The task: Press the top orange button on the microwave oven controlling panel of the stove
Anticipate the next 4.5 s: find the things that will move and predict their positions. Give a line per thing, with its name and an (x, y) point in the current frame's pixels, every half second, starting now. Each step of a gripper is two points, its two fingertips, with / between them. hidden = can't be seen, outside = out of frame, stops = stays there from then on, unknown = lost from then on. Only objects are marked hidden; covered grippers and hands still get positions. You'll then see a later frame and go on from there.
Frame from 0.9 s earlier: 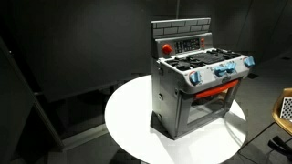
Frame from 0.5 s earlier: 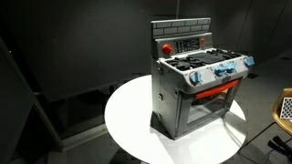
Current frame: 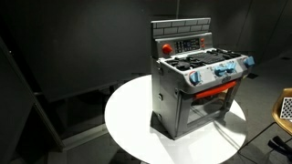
black robot gripper: outside (266, 44)/(275, 39) (248, 43)/(258, 39) (228, 42)/(239, 39) (208, 41)/(220, 38) (210, 42)/(222, 39) (211, 43)/(223, 40) (220, 41)/(232, 38) (249, 32)/(260, 29) (271, 24)/(282, 22)

